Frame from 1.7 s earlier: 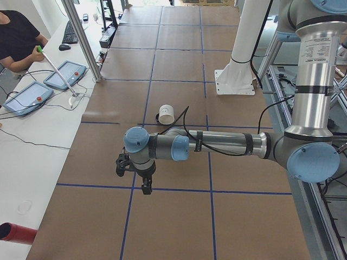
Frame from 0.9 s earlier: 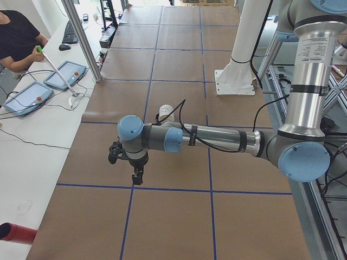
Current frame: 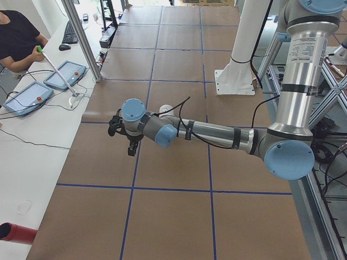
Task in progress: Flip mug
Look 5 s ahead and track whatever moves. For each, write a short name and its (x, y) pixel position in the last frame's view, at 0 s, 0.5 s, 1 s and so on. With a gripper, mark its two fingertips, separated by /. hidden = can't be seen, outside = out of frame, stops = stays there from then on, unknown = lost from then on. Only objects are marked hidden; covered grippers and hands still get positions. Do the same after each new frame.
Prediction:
black two-finger gripper: (131, 155)/(135, 147) (146, 153)/(149, 142) (162, 150)/(163, 136) (163, 140)/(164, 126) (164, 129)/(165, 116) (165, 120)/(166, 107) (167, 117)/(167, 108) (168, 115)/(168, 108) (168, 113)/(168, 109) (168, 110)/(168, 107) (168, 108)/(168, 105)

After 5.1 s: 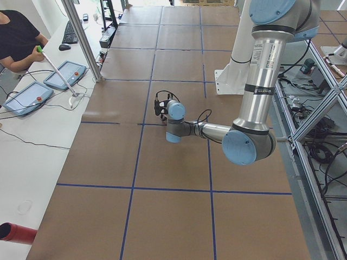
white mug with black handle: (166, 109) (166, 106) (163, 96) (159, 84) (156, 72) (159, 68) (163, 69) (166, 72) (167, 74) stops
black two-finger gripper: (168, 107)/(168, 104) (167, 103)/(167, 100) (164, 92)/(164, 89) (160, 80)/(160, 77) (157, 68)/(157, 65) (160, 63)/(161, 61) (164, 65)/(165, 63) (168, 68)/(168, 65) (170, 69)/(170, 67) (171, 71)/(172, 68) (172, 72)/(173, 69)

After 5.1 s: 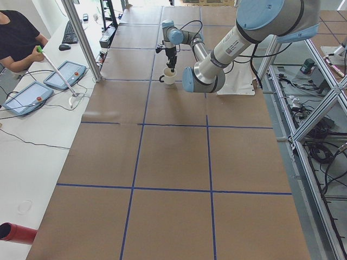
black two-finger gripper: (172, 72)/(173, 69) (171, 70)/(174, 65) (169, 67)/(175, 61) (155, 76)/(163, 69) (142, 85)/(152, 78) (131, 100)/(142, 91) (123, 121)/(135, 110) (124, 143)/(134, 130) (131, 167)/(138, 155) (139, 191)/(142, 180) (143, 201)/(145, 192)

